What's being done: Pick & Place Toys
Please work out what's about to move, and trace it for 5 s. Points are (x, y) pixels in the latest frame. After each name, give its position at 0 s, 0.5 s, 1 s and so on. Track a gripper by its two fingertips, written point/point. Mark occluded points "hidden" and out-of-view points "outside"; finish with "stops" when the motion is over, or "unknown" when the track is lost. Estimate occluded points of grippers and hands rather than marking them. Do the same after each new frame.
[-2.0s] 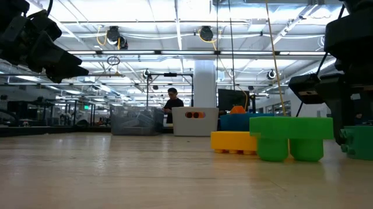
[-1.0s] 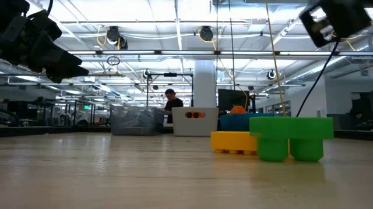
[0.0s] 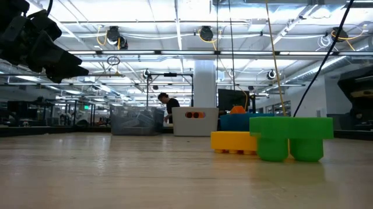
dark green toy brick: hidden hidden (259, 39) (245, 61) hidden hidden hidden hidden hidden hidden hidden
robot's right gripper: outside outside (315, 23)/(289, 39) (230, 54)/(233, 61) (226, 90)/(231, 94) (225, 108)/(231, 110) (226, 113)/(233, 114) (218, 90)/(225, 94) (244, 51)/(230, 66) (298, 108)/(268, 111) (301, 130)/(273, 129)

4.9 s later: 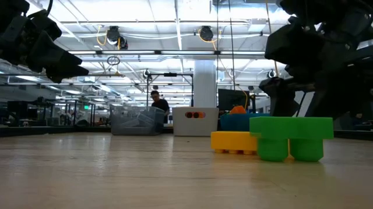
short yellow toy block: (288, 143) (288, 143) (281, 131) (264, 99) (243, 69) (242, 92) (244, 110) stops
robot's right gripper: (300, 129)/(272, 128) (303, 140)/(278, 139) (296, 136)/(278, 135) (265, 87)/(255, 90) (235, 61)/(239, 62) (241, 93)/(247, 94) (244, 117)/(249, 117) (239, 107)/(247, 108) (224, 79)/(230, 84) (235, 19)/(223, 40) (290, 45)/(254, 69)

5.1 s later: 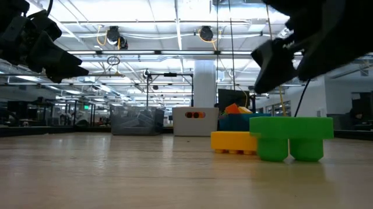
large bright green block: (291, 138) (317, 147) (332, 149) (322, 134) (261, 51) (243, 44) (239, 65) (238, 99) hidden hidden hidden
robot's right gripper: (295, 68)/(258, 85) (328, 129)/(282, 133) (347, 146)/(306, 145) (322, 124)/(309, 125) (264, 37)/(257, 43) (232, 19)/(233, 21) (240, 64)/(242, 64) (235, 100)/(237, 100) (235, 111)/(237, 111) (234, 106)/(238, 106) (222, 84)/(227, 87)

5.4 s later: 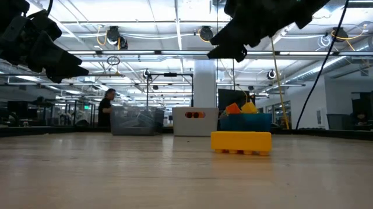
long yellow toy brick: (241, 142) (241, 142) (264, 142) (279, 142) (279, 142) (279, 142) (276, 125) (267, 98) (243, 62) (247, 94) (247, 110)
robot's right gripper: (211, 44)/(209, 57) (227, 84)/(215, 92) (254, 130)/(241, 127) (278, 108)/(270, 111) (284, 124)/(270, 127) (293, 146)/(275, 144) (280, 138)/(273, 136) (275, 91)/(268, 93) (243, 58)/(246, 60) (244, 94)/(249, 95) (244, 112)/(250, 112)

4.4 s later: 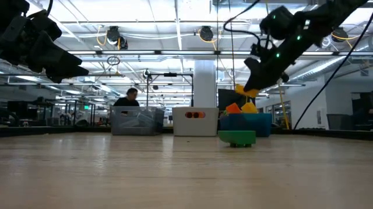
long yellow toy brick: (247, 91) (247, 107) (247, 113) (247, 113) (247, 113) hidden hidden (247, 113) stops
curved green toy brick: (238, 138) (238, 138) (238, 138) (238, 138) (238, 138) (238, 138) (237, 138) (225, 92) (227, 35) (242, 73) hidden
robot's right gripper: (246, 90)/(251, 90) (245, 112)/(250, 112) (239, 104)/(247, 105) (227, 78)/(232, 85) (222, 72)/(217, 82) (242, 126)/(229, 130) (242, 140)/(231, 139) (230, 106)/(224, 109) (222, 34)/(224, 39) (242, 76)/(248, 77) (236, 101)/(241, 102)

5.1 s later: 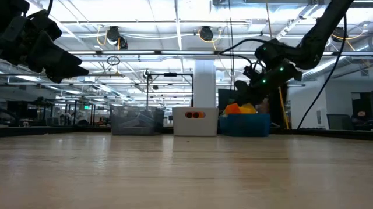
robot's right gripper: (235, 105)/(241, 106) (235, 105)/(241, 106) (233, 72)/(242, 76) (262, 38)/(267, 46) (274, 69)/(280, 77) (276, 73)/(281, 80) (277, 61)/(277, 70) (282, 63)/(280, 69) (290, 74)/(282, 79) stops

